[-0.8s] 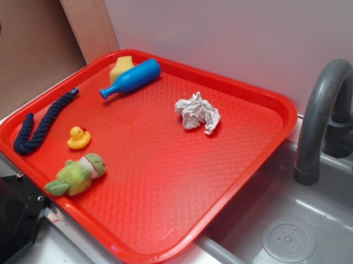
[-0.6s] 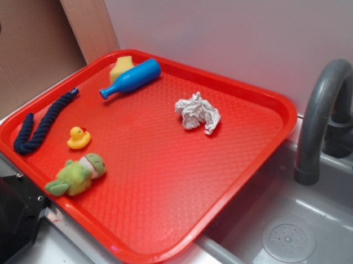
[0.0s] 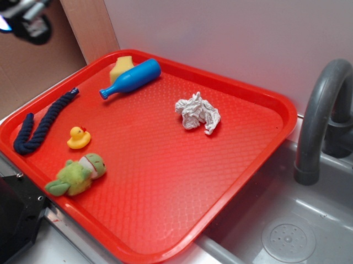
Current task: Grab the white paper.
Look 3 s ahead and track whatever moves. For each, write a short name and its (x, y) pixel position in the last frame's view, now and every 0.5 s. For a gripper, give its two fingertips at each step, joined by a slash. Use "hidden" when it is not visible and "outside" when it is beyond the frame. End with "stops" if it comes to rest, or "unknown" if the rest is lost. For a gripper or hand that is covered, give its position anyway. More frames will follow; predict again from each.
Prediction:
crumpled white paper: (197, 113) (197, 113) (197, 113) (198, 113) (200, 112) (157, 83) (127, 35)
black robot gripper: (0, 16)/(32, 40) (77, 54)/(121, 72) (133, 82)/(177, 102) (167, 102)/(209, 119) (183, 115)/(210, 123) (140, 87)/(164, 95) (109, 38)/(133, 47)

